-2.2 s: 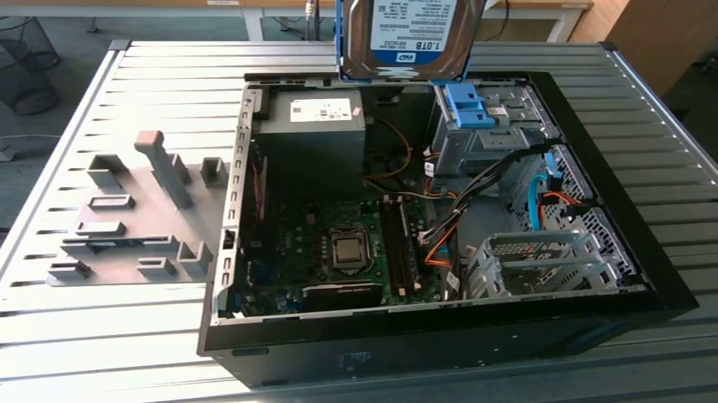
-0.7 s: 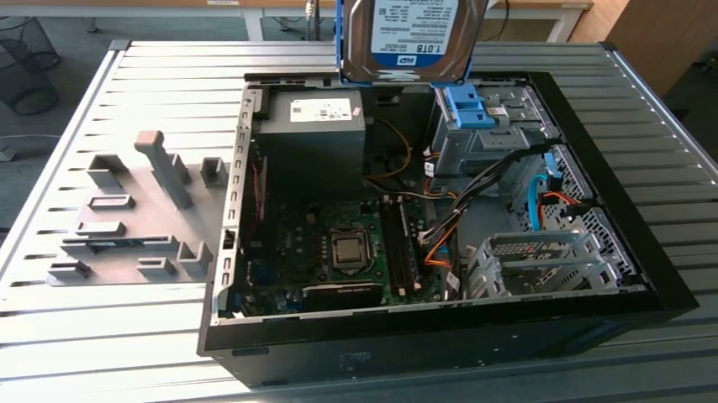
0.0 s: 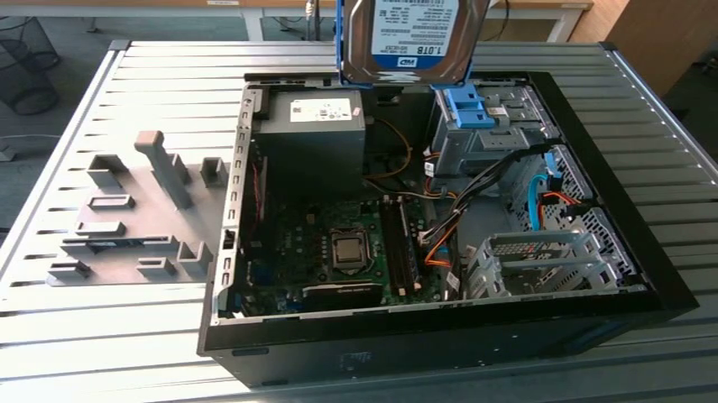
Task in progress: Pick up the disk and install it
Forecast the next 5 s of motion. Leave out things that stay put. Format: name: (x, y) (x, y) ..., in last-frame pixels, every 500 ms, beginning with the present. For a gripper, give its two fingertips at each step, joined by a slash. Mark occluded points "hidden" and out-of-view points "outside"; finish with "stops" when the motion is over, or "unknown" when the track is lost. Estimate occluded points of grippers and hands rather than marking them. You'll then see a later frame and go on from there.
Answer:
hard disk in blue caddy: (412, 22) (412, 23) (413, 23) (413, 23) (414, 25) (416, 30) (420, 37) (421, 40) (423, 44) (426, 46) (431, 47)

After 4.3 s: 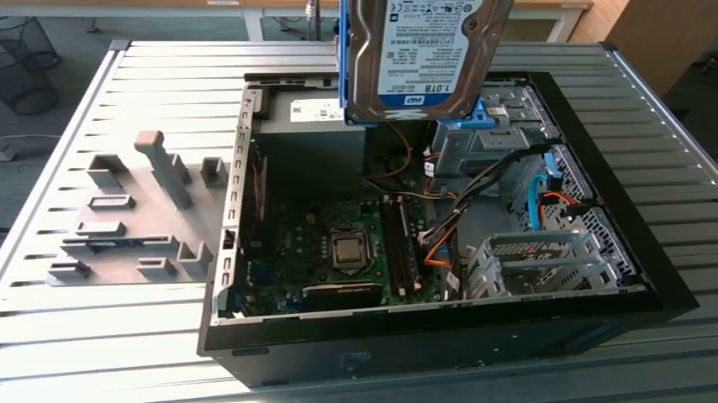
hard disk in blue caddy: (424, 46) (429, 47) (434, 48) (438, 48) (443, 49) (444, 53) (444, 55) (450, 56) (458, 59) (464, 70) (471, 80)
gripper: outside outside outside outside outside outside outside outside outside/(423, 1) outside/(430, 12) (423, 8)/(433, 32)

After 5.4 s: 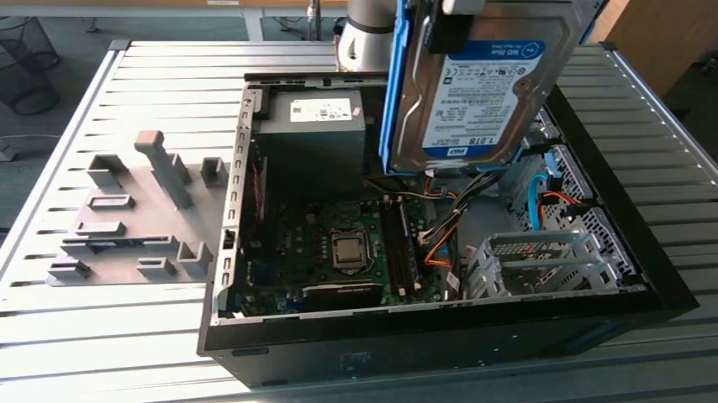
hard disk in blue caddy: (476, 88) (496, 93) (512, 100) (520, 112) (528, 130) (539, 143) (555, 153) (567, 158) (578, 164) (582, 171) (587, 178)
gripper: (428, 23)/(438, 49) (444, 38)/(455, 65) (463, 49)/(475, 76) (466, 64)/(478, 92) (469, 84)/(481, 113) (480, 100)/(493, 130) (501, 110)/(515, 140) (521, 119)/(536, 148) (530, 123)/(545, 152) (532, 134)/(547, 163) (541, 144)/(556, 174)

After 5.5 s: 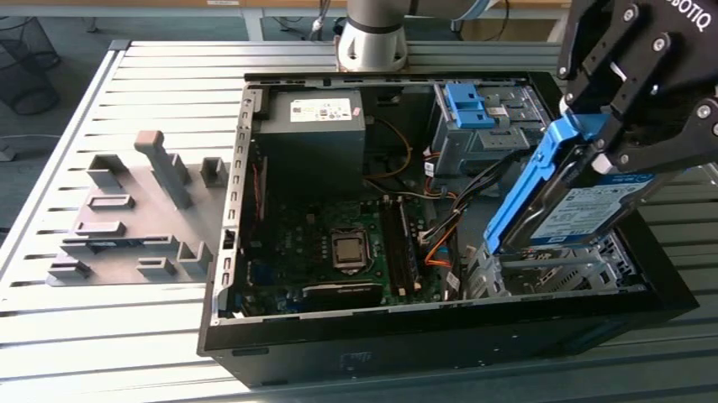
hard disk in blue caddy: (591, 186) (598, 188) (599, 189) (598, 187) (597, 188) (596, 191) (593, 194) (591, 196) (589, 198) stops
gripper: (556, 150)/(572, 179) (565, 154)/(581, 183) (565, 154)/(581, 183) (564, 153)/(580, 181) (566, 153)/(581, 181) (564, 157)/(579, 185) (561, 162)/(575, 189) (559, 165)/(573, 192) (558, 166)/(572, 193) (557, 169)/(570, 196) (554, 172)/(567, 199)

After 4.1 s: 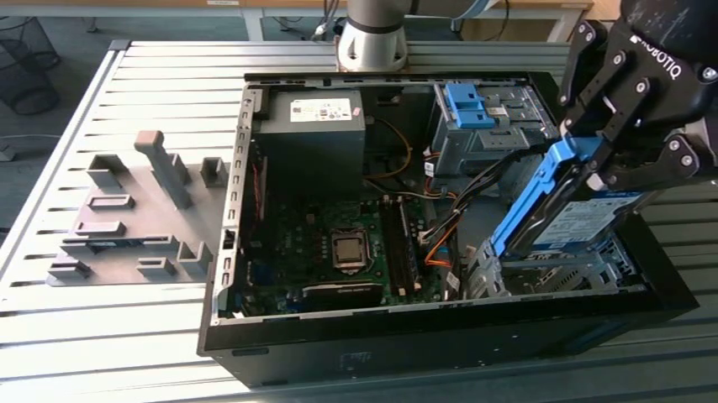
hard disk in blue caddy: (589, 198) (587, 200) (585, 202) (584, 203) (574, 214) (532, 262) stops
gripper: (558, 167)/(571, 194) (556, 169)/(569, 196) (554, 173)/(567, 199) (554, 173)/(567, 200) (552, 170)/(568, 203) (548, 176)/(563, 209) (544, 185)/(557, 214) (544, 203)/(546, 208) (540, 211)/(541, 212) (536, 217)/(536, 217) (533, 221)/(533, 222)

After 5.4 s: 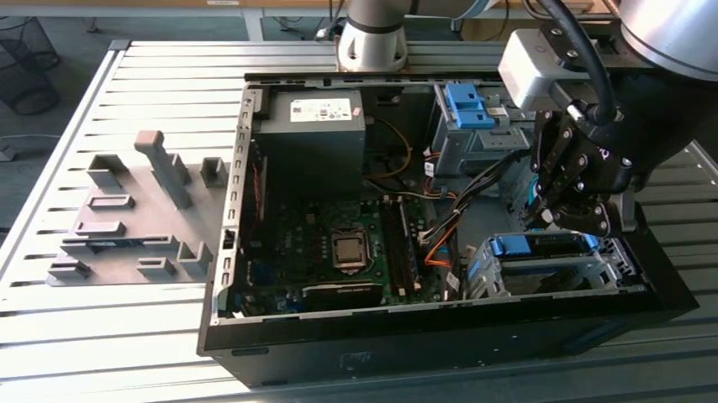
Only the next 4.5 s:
gripper: (532, 221)/(533, 222) (532, 221)/(533, 222) (532, 222)/(533, 222) (542, 222)/(542, 223) (558, 222)/(558, 223) (577, 222)/(578, 223) (580, 218)/(581, 218) (576, 209)/(576, 209) (576, 208)/(576, 210) (572, 202)/(578, 213)

